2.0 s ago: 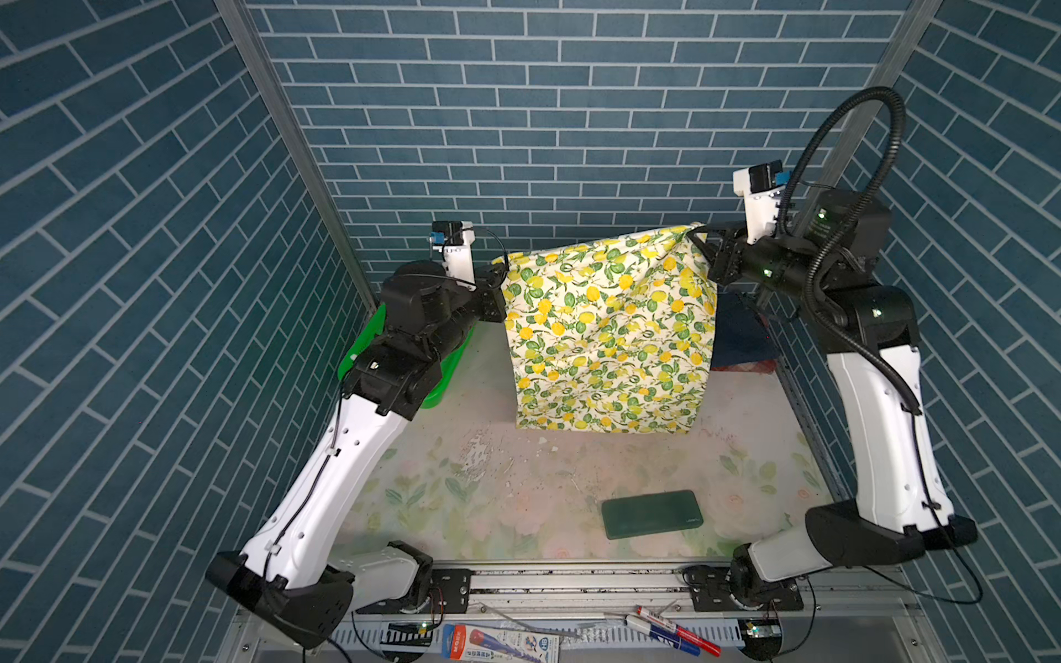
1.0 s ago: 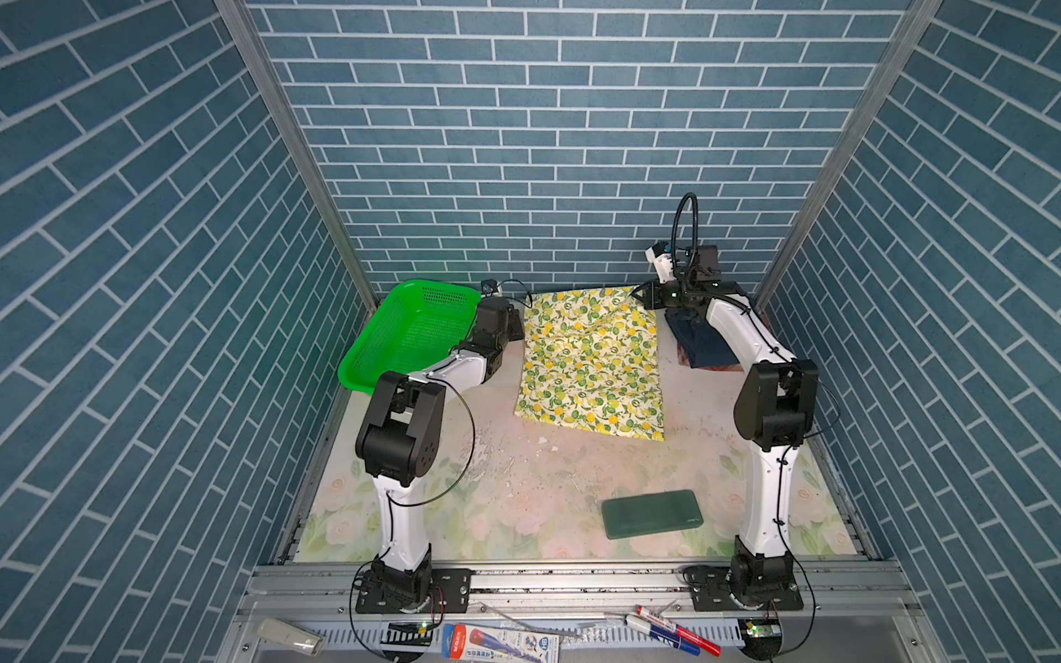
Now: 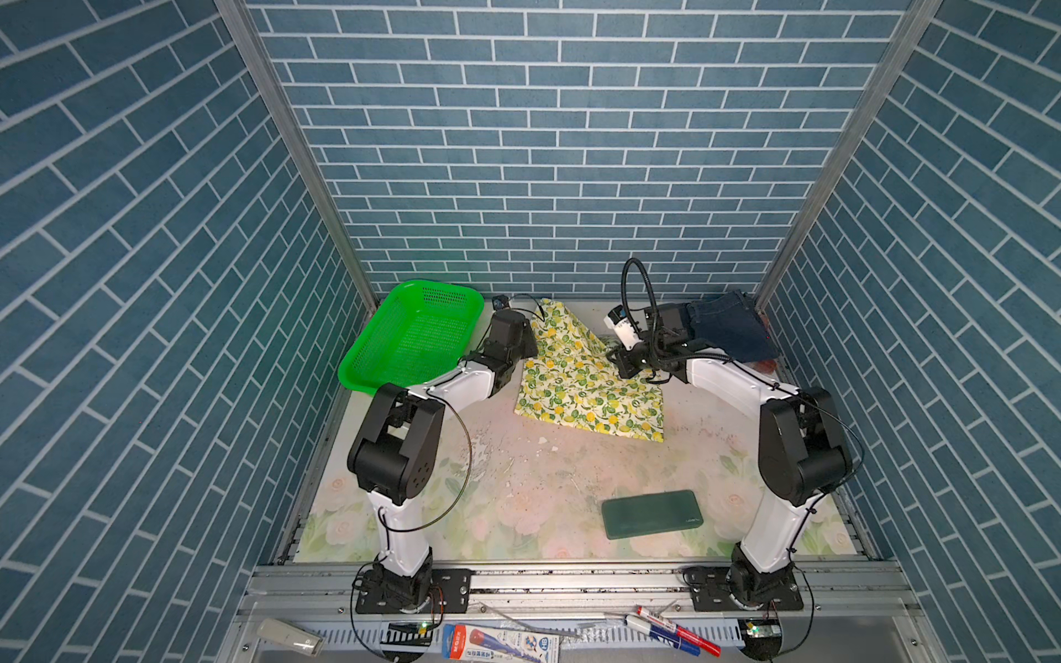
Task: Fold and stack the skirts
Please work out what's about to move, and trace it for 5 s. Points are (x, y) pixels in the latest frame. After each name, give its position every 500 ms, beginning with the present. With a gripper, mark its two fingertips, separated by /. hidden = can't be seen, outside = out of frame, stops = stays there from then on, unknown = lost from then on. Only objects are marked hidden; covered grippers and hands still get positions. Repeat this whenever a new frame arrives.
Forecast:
robot's left gripper: (516, 335)/(531, 332) (517, 383)/(530, 379) (506, 388)/(517, 383) (501, 376)/(513, 366) (518, 374)/(518, 374) (517, 354)/(517, 353) (521, 369)/(521, 369) (517, 397)/(518, 396) (502, 412)/(517, 401) (509, 407)/(527, 399) (513, 409)/(526, 406)
robot's right gripper: (607, 356)/(607, 356) (609, 384)/(610, 384) (624, 403)/(624, 403) (636, 396)/(636, 396) (636, 394)/(637, 394) (646, 389)/(646, 389) (658, 384)/(659, 383) (647, 410)/(673, 403) (659, 428)/(680, 431) (659, 426)/(676, 434) (658, 417)/(663, 421)

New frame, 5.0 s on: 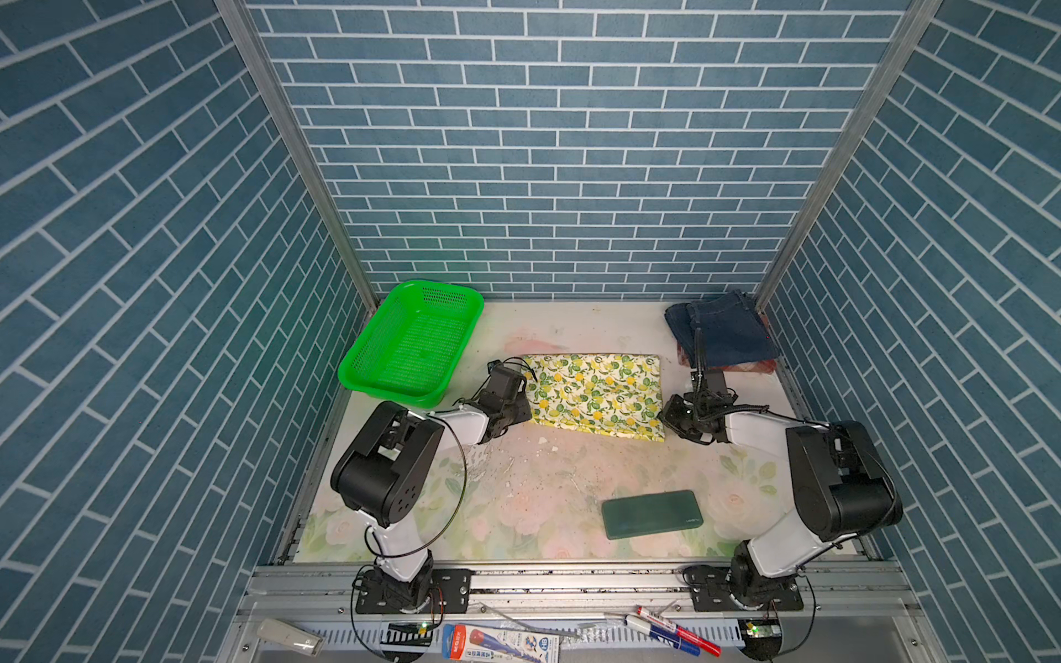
robot's left gripper: (513, 409)/(526, 406) (502, 407)/(522, 403) (513, 383)/(541, 382) (523, 386)/(544, 385) (540, 385)/(540, 385) (525, 398)/(526, 397) (514, 387)/(515, 387) (522, 369)/(523, 369) (553, 366)/(554, 366) (557, 365)/(559, 366) (584, 387)/(585, 388)
robot's right gripper: (658, 417)/(663, 421) (661, 416)/(661, 416) (665, 420)/(666, 420) (668, 422)/(668, 422) (668, 423)/(668, 423) (659, 427)/(659, 427) (657, 409)/(671, 413) (639, 404)/(650, 409) (635, 406)/(636, 407) (622, 408)/(623, 409) (613, 407)/(613, 407)

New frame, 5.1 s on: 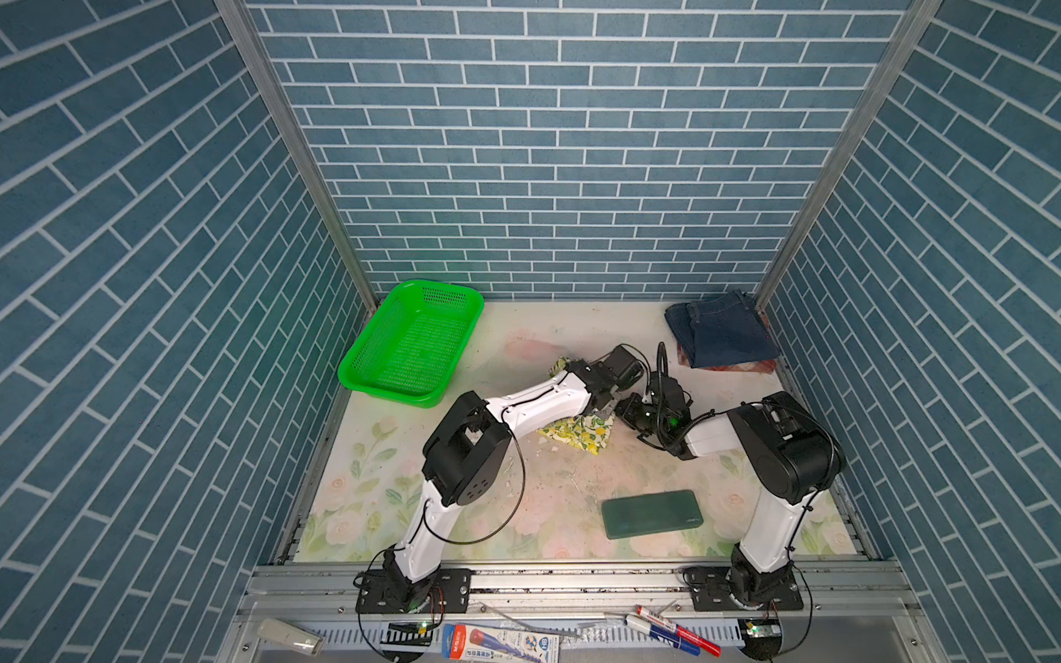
robot's left gripper: (591, 395)/(593, 396) (602, 405)/(603, 405) (597, 386)/(623, 399) (577, 366)/(607, 375) (519, 400)/(546, 399) (526, 406)/(547, 404) (544, 408)/(544, 408) (545, 408)/(546, 408) (542, 409)/(543, 409) (540, 418)/(541, 417) (535, 414)/(551, 411)
robot's right gripper: (612, 406)/(612, 407) (611, 406)/(611, 406) (612, 405)/(615, 408) (618, 401)/(630, 412) (609, 412)/(633, 411) (583, 407)/(607, 397) (567, 398)/(589, 386) (558, 384)/(573, 377) (577, 355)/(591, 353) (598, 345)/(621, 345) (598, 371)/(615, 372)

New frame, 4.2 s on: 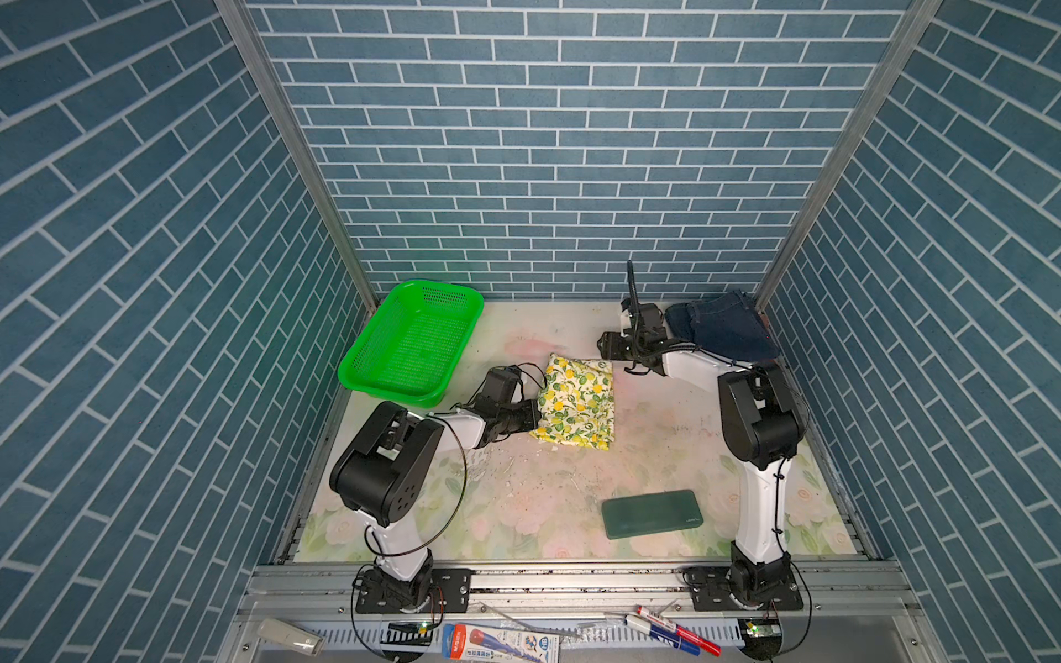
robot's left gripper: (540, 416)/(541, 416) (540, 417)/(542, 416) (535, 415)/(551, 412) (533, 415)/(550, 412) (529, 413)/(547, 411) (517, 409)/(543, 406) (516, 406)/(543, 402) (514, 406)/(541, 403) (518, 405)/(546, 402) (533, 389)/(560, 389) (545, 371)/(569, 371)
robot's right gripper: (596, 344)/(617, 345) (600, 360)/(621, 360) (597, 375)/(609, 377) (603, 372)/(603, 372) (600, 369)/(611, 371) (586, 401)/(594, 403) (591, 395)/(591, 395) (600, 382)/(601, 382) (610, 392)/(610, 392) (605, 403)/(605, 403) (602, 401)/(603, 401)

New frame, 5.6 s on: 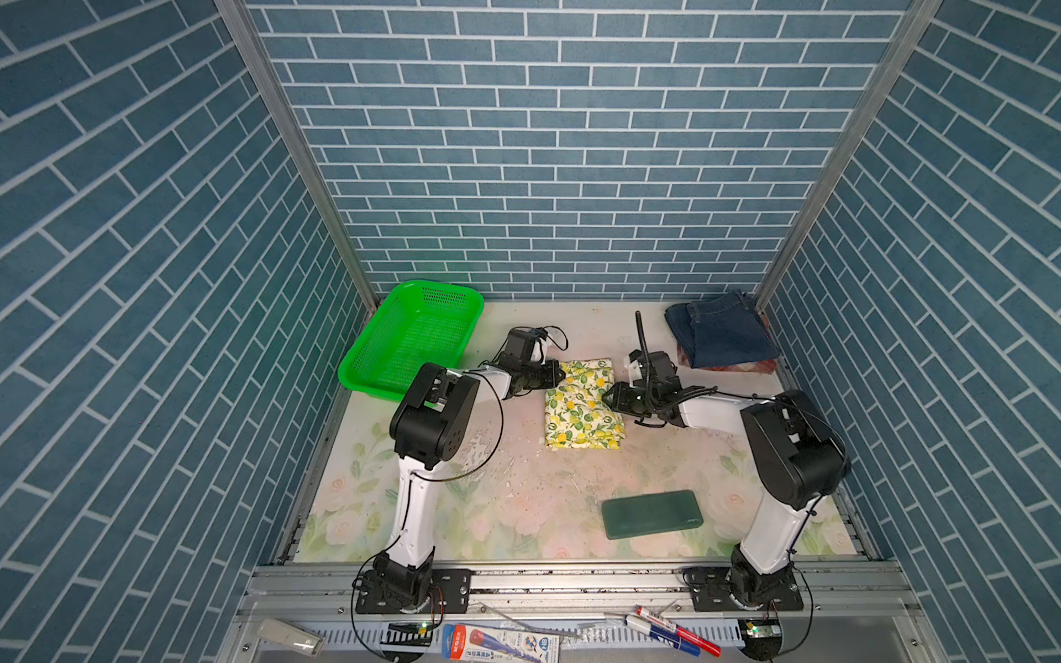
lemon print skirt: (584, 404) (569, 399) (569, 404) (570, 404) (561, 394) (574, 364) (594, 330) (653, 327) (682, 319) (710, 311) (718, 317)
robot's left gripper: (563, 375)/(564, 375) (569, 360)/(570, 360) (576, 365)/(577, 366) (585, 365)/(585, 365) (587, 360)/(588, 360) (584, 345)/(585, 346) (547, 316)/(565, 323) (542, 334)/(561, 337) (546, 334)/(563, 337) stops
robot's right gripper: (604, 397)/(615, 400) (606, 378)/(630, 376) (592, 384)/(609, 368) (583, 370)/(594, 348) (578, 375)/(585, 356) (585, 360)/(585, 358) (606, 327)/(607, 327) (658, 320)/(660, 321) (702, 304)/(703, 304) (730, 305)/(732, 305) (734, 320)/(736, 321)

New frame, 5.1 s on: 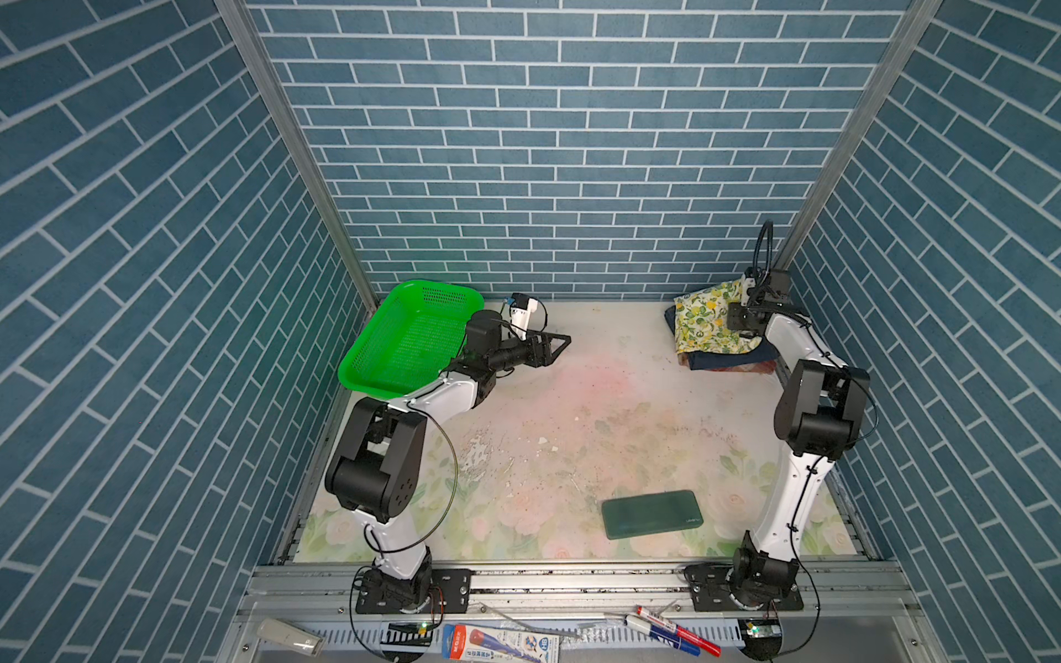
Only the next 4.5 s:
robot's left gripper: (554, 336)/(570, 339) (554, 338)/(571, 342) (554, 338)/(571, 341) (551, 334)/(569, 338) (487, 331)/(525, 329) (416, 378)/(457, 371) (404, 388)/(444, 381) (411, 385)/(453, 381) (415, 391)/(457, 392) (412, 381)/(452, 381)
robot's right gripper: (738, 315)/(740, 315) (743, 296)/(759, 295) (743, 294)/(776, 293) (756, 291)/(793, 292) (736, 318)/(777, 321) (738, 366)/(776, 374) (745, 372)/(783, 383) (741, 383)/(777, 395) (721, 391)/(756, 399) (713, 393)/(748, 400)

